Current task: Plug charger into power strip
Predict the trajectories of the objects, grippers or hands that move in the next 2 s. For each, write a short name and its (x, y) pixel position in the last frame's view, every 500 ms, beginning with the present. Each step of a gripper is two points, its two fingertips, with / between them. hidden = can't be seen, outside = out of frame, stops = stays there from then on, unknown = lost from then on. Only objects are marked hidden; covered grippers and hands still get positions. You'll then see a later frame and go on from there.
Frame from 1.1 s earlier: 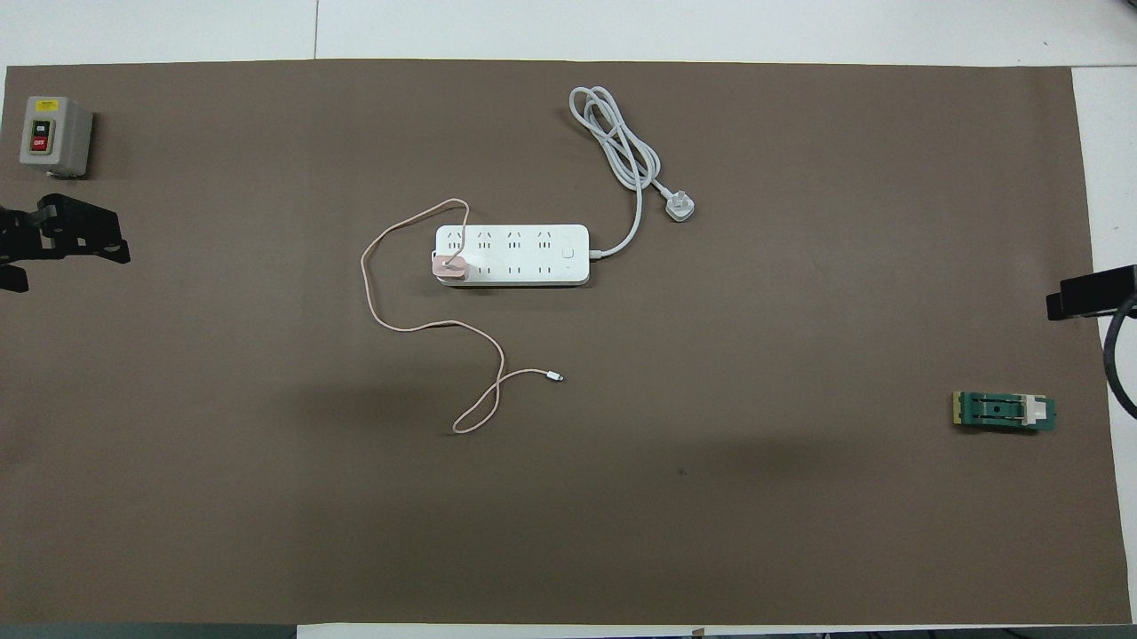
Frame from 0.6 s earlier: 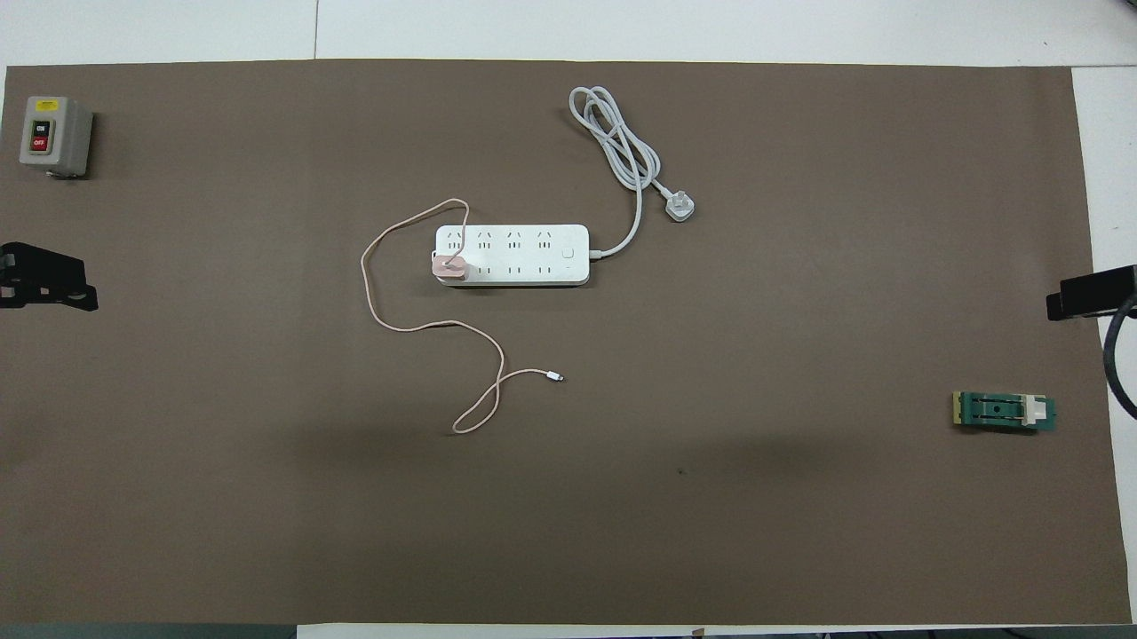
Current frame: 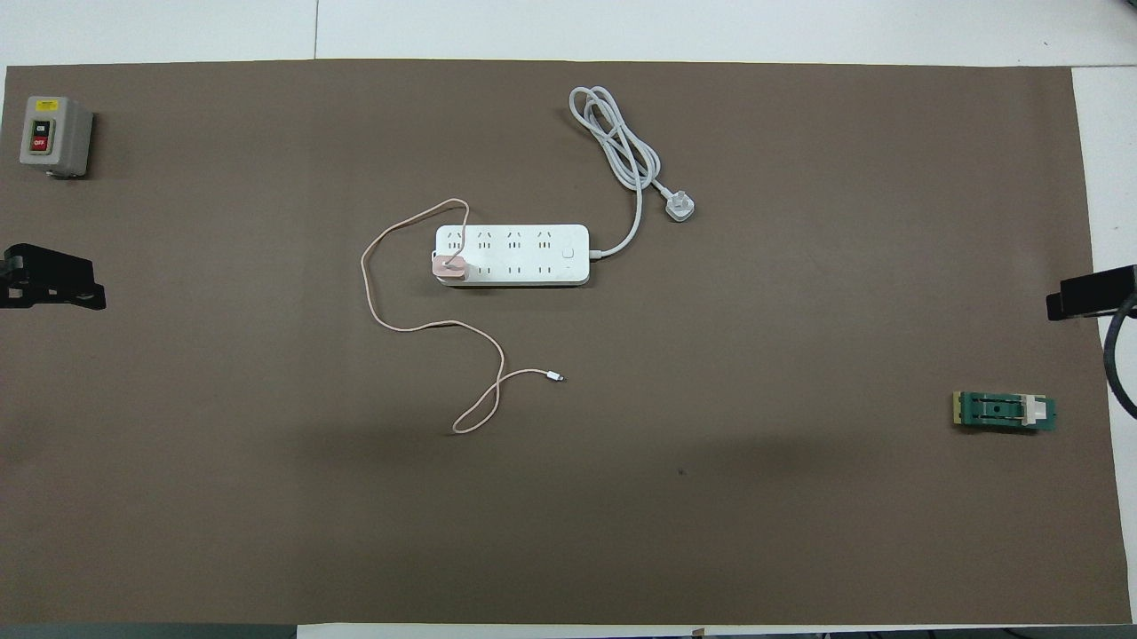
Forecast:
robot's left gripper: (91, 298)/outside (109, 295)/(5, 309) (117, 297)/(15, 306) stops

